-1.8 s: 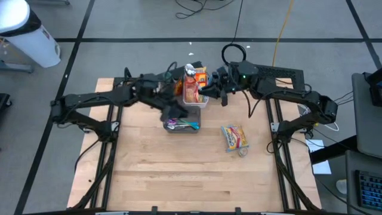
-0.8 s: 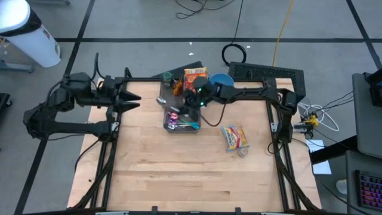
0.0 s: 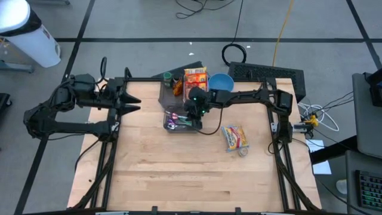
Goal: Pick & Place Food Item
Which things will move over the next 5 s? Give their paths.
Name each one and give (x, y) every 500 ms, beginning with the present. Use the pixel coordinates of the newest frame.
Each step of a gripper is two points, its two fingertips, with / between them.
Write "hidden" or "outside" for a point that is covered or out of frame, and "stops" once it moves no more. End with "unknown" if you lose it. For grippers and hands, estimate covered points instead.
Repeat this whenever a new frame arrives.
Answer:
silver spoon: (177, 117) (178, 119) (179, 121) (180, 124) stops
robot's left gripper: (142, 102)/(141, 108) (142, 101)/(141, 106) (142, 101)/(141, 106) (142, 101)/(141, 106) (142, 101)/(141, 107) (142, 101)/(141, 107) (143, 98)/(143, 104) (157, 96)/(157, 101) (169, 98)/(169, 104) (176, 95)/(176, 100) (176, 96)/(176, 101)
robot's right gripper: (186, 119)/(186, 119) (186, 120)/(186, 120) (186, 121)/(187, 120) (186, 122)/(186, 122) (186, 123)/(187, 122) (185, 123)/(185, 120) (181, 117)/(183, 112) (180, 98)/(182, 93) (185, 98)/(185, 93) (185, 92)/(184, 89) (188, 95)/(185, 91)

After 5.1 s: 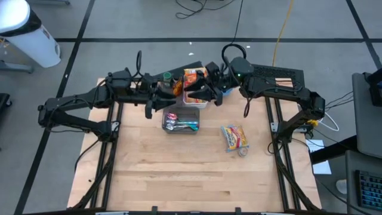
yellow and blue snack packet: (235, 138) (235, 138) (235, 138) (235, 138) (235, 138) (235, 138) (235, 138) (236, 137) (232, 132) (223, 120) (214, 112)
robot's left gripper: (176, 96)/(176, 102) (176, 98)/(175, 104) (176, 101)/(175, 106) (176, 99)/(175, 105) (176, 99)/(176, 104) (176, 99)/(176, 104) (175, 99)/(175, 104) (175, 99)/(175, 104) (175, 99)/(175, 104) (175, 96)/(176, 101) (187, 106)/(188, 110)
robot's right gripper: (189, 95)/(185, 90) (196, 93)/(188, 84) (229, 112)/(230, 99) (238, 134)/(239, 121) (236, 134)/(239, 123) (236, 131)/(240, 122) (238, 132)/(240, 126) (239, 129)/(240, 127) (237, 126)/(237, 126) (228, 112)/(228, 112) (219, 109)/(219, 109)

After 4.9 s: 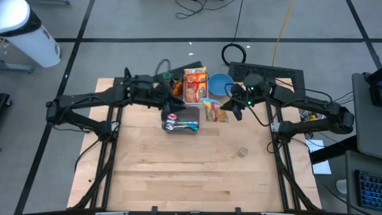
yellow and blue snack packet: (215, 111) (211, 116) (209, 120) (210, 122) (210, 122) (209, 120) (207, 114) (204, 104) (197, 92) (193, 86) (194, 89)
robot's left gripper: (184, 102)/(185, 107) (195, 105)/(195, 110) (206, 102)/(206, 108) (208, 108)/(208, 113) (206, 111)/(206, 114) (206, 112)/(206, 113) (206, 112)/(206, 113) (202, 98)/(202, 98) (194, 87)/(194, 87) (188, 78)/(188, 78) (192, 83)/(192, 83)
robot's right gripper: (221, 108)/(221, 108) (216, 115)/(216, 115) (214, 117)/(214, 117) (214, 119)/(214, 119) (213, 117)/(213, 117) (213, 117)/(213, 117) (214, 118)/(213, 113) (214, 107)/(214, 100) (217, 84)/(219, 79) (214, 81)/(217, 78) (209, 82)/(213, 78)

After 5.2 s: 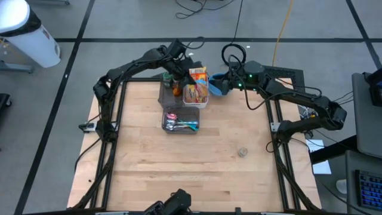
robot's left gripper: (195, 84)/(195, 84) (195, 84)/(195, 84) (194, 87)/(194, 87) (195, 91)/(195, 92) (195, 85)/(196, 87) (191, 70)/(193, 74) (185, 64)/(186, 70) (194, 89)/(196, 97) (202, 110)/(205, 118) (201, 113)/(205, 121) (201, 113)/(205, 121)
robot's right gripper: (209, 81)/(213, 77) (209, 81)/(213, 77) (209, 81)/(212, 77) (209, 82)/(213, 78) (209, 82)/(213, 78) (209, 87)/(211, 83) (228, 93)/(230, 86) (247, 112)/(248, 104) (240, 136)/(238, 129) (244, 156)/(242, 146) (243, 156)/(242, 146)

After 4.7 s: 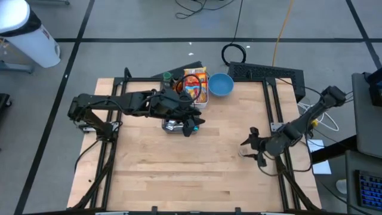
small pink spice jar: (243, 152) (243, 150) (244, 149) (244, 148) (243, 147) (240, 147) (231, 138) (226, 125) (221, 128) (218, 125) (217, 123)
robot's left gripper: (201, 113)/(205, 121) (201, 113)/(205, 121) (201, 112)/(205, 120) (201, 112)/(205, 120) (201, 112)/(205, 120) (201, 112)/(205, 120) (205, 117)/(210, 122) (211, 117)/(217, 116) (212, 119)/(217, 118) (217, 115)/(221, 121) (218, 115)/(221, 123)
robot's right gripper: (243, 156)/(241, 145) (243, 155)/(242, 145) (241, 153)/(242, 144) (241, 152)/(242, 143) (241, 151)/(241, 144) (237, 152)/(237, 146) (227, 146)/(227, 139) (224, 132)/(223, 125) (220, 135)/(218, 128) (217, 132)/(215, 125) (215, 129)/(213, 123)

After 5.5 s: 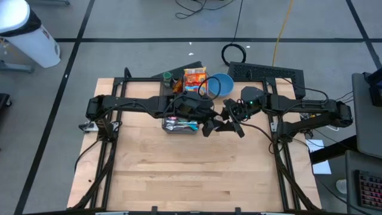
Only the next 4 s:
small pink spice jar: (218, 122) (218, 122) (218, 122) (216, 120) (210, 112) (183, 89) (166, 86) (164, 91) (166, 93)
robot's left gripper: (221, 116)/(224, 123) (221, 116)/(224, 123) (221, 116)/(223, 121) (221, 115)/(223, 120) (216, 109)/(218, 115) (184, 79)/(188, 86) (170, 79)/(175, 84) (162, 86)/(167, 90) (166, 83)/(171, 85)
robot's right gripper: (215, 129)/(213, 123) (215, 129)/(213, 123) (215, 129)/(213, 123) (215, 128)/(213, 121) (217, 124)/(214, 116) (218, 112)/(216, 104) (217, 108)/(217, 101) (216, 103)/(216, 99) (217, 98)/(218, 96)

